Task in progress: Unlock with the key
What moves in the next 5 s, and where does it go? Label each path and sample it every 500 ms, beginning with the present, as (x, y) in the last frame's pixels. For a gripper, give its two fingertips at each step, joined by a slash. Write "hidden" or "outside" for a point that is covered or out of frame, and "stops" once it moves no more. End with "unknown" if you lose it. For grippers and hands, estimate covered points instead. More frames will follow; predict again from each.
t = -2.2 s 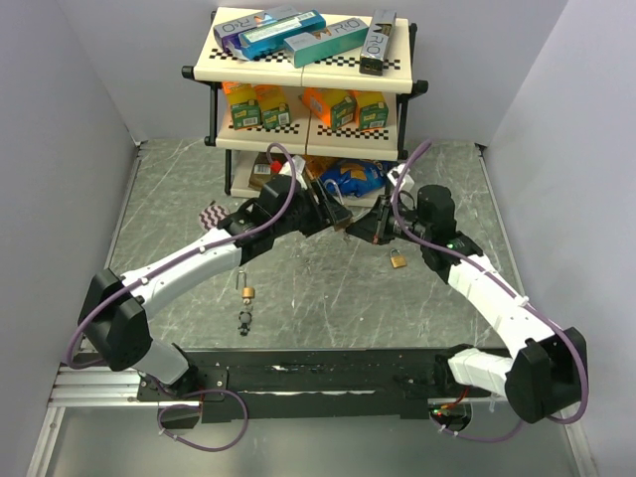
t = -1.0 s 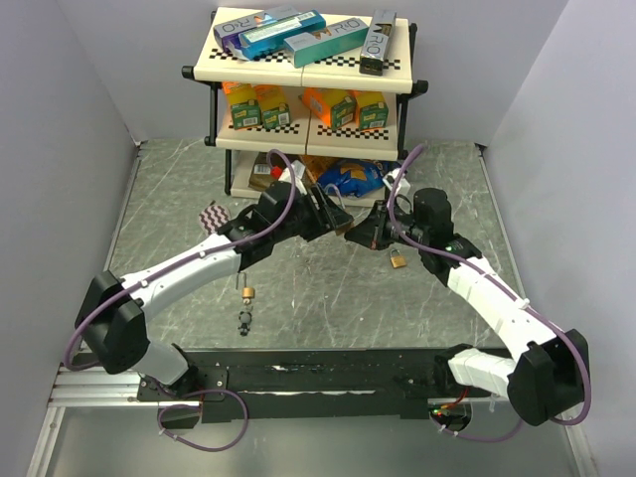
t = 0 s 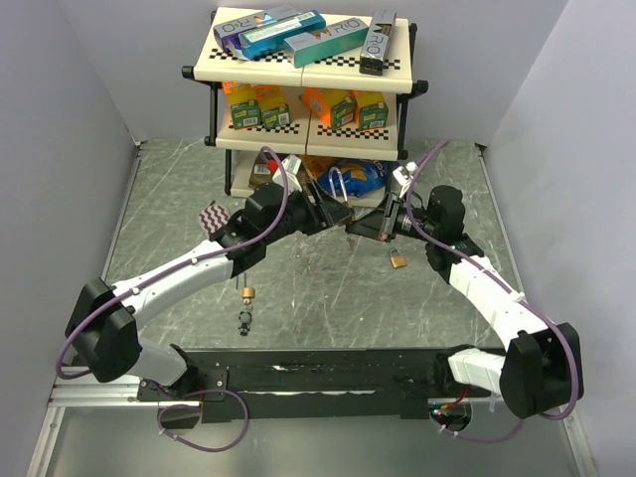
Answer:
large long-shackle brass padlock: (341, 200) (341, 201) (337, 211) (337, 247) (340, 257) (338, 260) (335, 262) (317, 274) (294, 295) (277, 320) (278, 316)
silver keys on a ring: (349, 233) (348, 234) (344, 240) (332, 280) (329, 295) (325, 297) (319, 296) (303, 303) (284, 323) (272, 346) (274, 343)
robot's left gripper: (341, 217)/(354, 212) (340, 219)/(354, 214) (334, 226)/(349, 220) (329, 259)/(340, 259) (334, 272)/(339, 276) (330, 273)/(334, 276) (322, 271)/(328, 275) (302, 273)/(315, 276) (278, 306)/(296, 306) (266, 329)/(284, 327) (263, 327)/(281, 325)
robot's right gripper: (346, 226)/(346, 226) (347, 228)/(348, 228) (361, 241)/(371, 239) (353, 211)/(363, 204) (333, 218)/(335, 208) (334, 232)/(333, 223) (334, 230)/(334, 227) (320, 235)/(320, 235) (296, 267)/(299, 266) (291, 275)/(298, 273) (294, 272)/(302, 269)

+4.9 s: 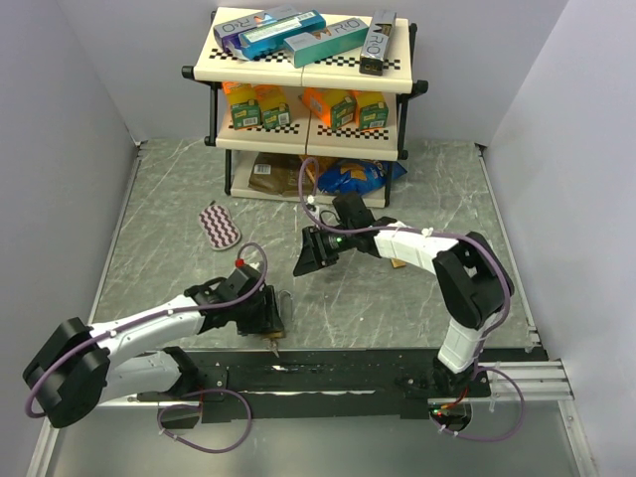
large long-shackle brass padlock: (278, 319) (277, 306) (278, 293) (279, 285) stops
silver keys on a ring: (274, 347) (272, 331) (273, 320) (275, 314) (276, 311) stops
robot's left gripper: (263, 329)/(281, 326) (260, 312)/(279, 310) (262, 302)/(281, 302) (266, 294)/(286, 294) (264, 291)/(283, 291) (269, 264)/(300, 265) (240, 240)/(273, 233) (226, 237)/(254, 224) stops
robot's right gripper: (293, 274)/(301, 272) (304, 259)/(314, 252) (311, 262)/(322, 256) (312, 261)/(324, 254) (316, 260)/(329, 253) (329, 261)/(344, 254) (329, 259)/(342, 254) (296, 262)/(307, 256) (304, 270)/(312, 265) (308, 266)/(311, 264) (311, 261)/(311, 261)

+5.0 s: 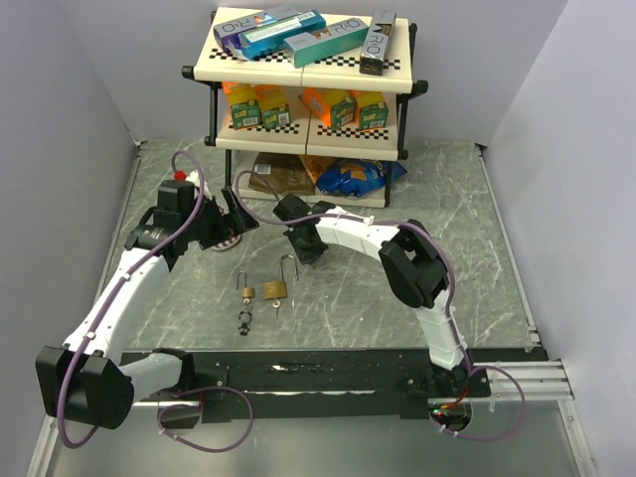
small silver key: (308, 265) (324, 254) (327, 216) (341, 193) (341, 193) (342, 194) (339, 200) (327, 229) (317, 264) (318, 270) (318, 274)
robot's left gripper: (229, 236)/(257, 224) (243, 219)/(266, 209) (288, 210)/(304, 203) (326, 198)/(331, 193) (341, 202)/(342, 198) (348, 207)/(348, 205) (350, 207)/(350, 207) (328, 242)/(328, 242) (316, 279)/(316, 279) (316, 284)/(316, 284) (318, 284)/(318, 284)
robot's right gripper: (311, 262)/(311, 262) (323, 251)/(323, 251) (331, 211)/(331, 211) (344, 188)/(344, 188) (343, 191)/(343, 191) (344, 191)/(344, 191) (344, 193)/(344, 193) (346, 207)/(356, 204) (322, 257)/(324, 255) (321, 266)/(322, 264) (319, 269)/(319, 268)

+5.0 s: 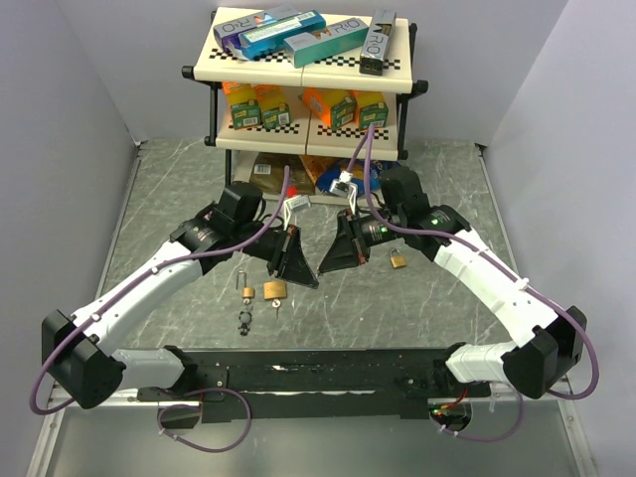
small silver key: (318, 274) (322, 264) (322, 228) (331, 212) (329, 213) (329, 213) (328, 216) (328, 229) (328, 267) (326, 285) (324, 286)
robot's left gripper: (318, 284)/(318, 284) (318, 265)/(326, 271) (309, 229)/(316, 229) (317, 223)/(321, 220) (324, 213)/(326, 211) (325, 214)/(326, 212) (324, 218)/(325, 217) (322, 224)/(322, 224) (321, 265)/(321, 265) (318, 280)/(318, 280) (318, 282)/(318, 282)
robot's right gripper: (319, 269)/(319, 269) (316, 262)/(316, 262) (327, 222)/(327, 222) (337, 208)/(337, 208) (332, 211)/(332, 211) (332, 211)/(332, 211) (332, 211)/(332, 211) (332, 220)/(332, 220) (339, 239)/(342, 234) (331, 275)/(331, 272) (327, 280)/(327, 277)

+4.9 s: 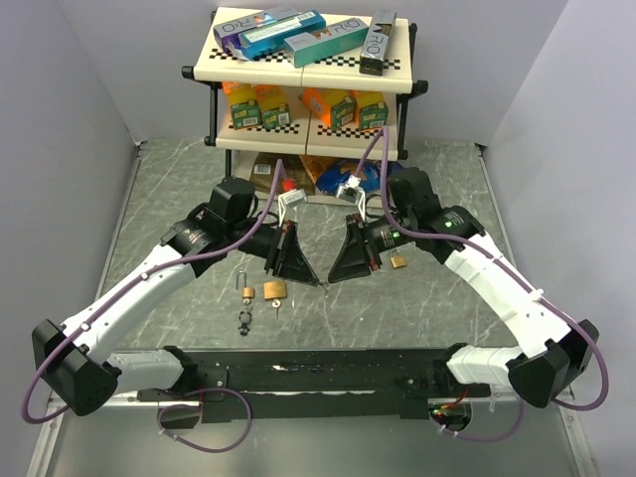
robot's left gripper: (318, 282)/(318, 282) (319, 281)/(319, 281) (321, 246)/(332, 253) (339, 217)/(361, 204) (375, 254)/(395, 247) (385, 258)/(400, 254) (387, 258)/(395, 258) (365, 260)/(369, 262) (349, 254)/(372, 262) (374, 257)/(402, 261) (379, 257)/(402, 265)
robot's right gripper: (328, 279)/(328, 276) (325, 284)/(325, 283) (338, 267)/(338, 267) (376, 215)/(376, 215) (395, 209)/(395, 209) (397, 215)/(397, 215) (396, 215)/(396, 215) (395, 215)/(395, 215) (392, 215)/(392, 215) stops

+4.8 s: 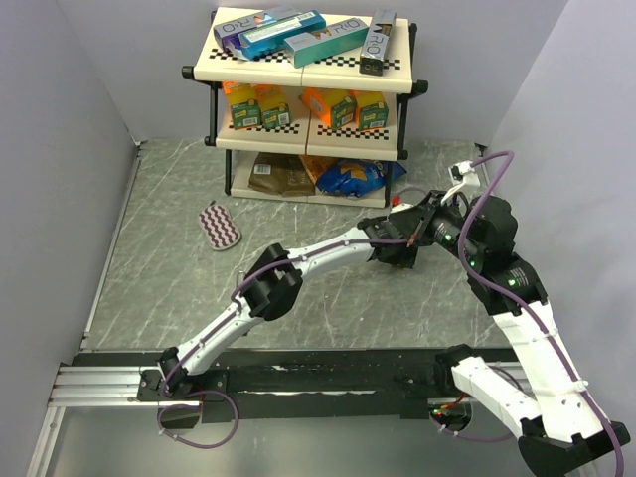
small brass padlock: hidden hidden hidden hidden hidden hidden hidden (312, 272) (322, 259) stops
robot's left gripper: (379, 258)/(405, 264) (379, 257)/(392, 262) (328, 259)/(340, 261) (314, 261)/(335, 263) (313, 260)/(335, 263) (311, 257)/(332, 260) (317, 256)/(326, 257) (310, 274)/(319, 271) (321, 260)/(329, 254) stops
robot's right gripper: (391, 215)/(391, 215) (389, 214)/(389, 214) (389, 222)/(389, 222) (386, 226)/(386, 226) (386, 226)/(386, 226) (385, 226)/(385, 226) (382, 229)/(382, 229) (355, 257)/(355, 257) (338, 276)/(338, 276) (334, 276)/(334, 276) (330, 275)/(330, 275)

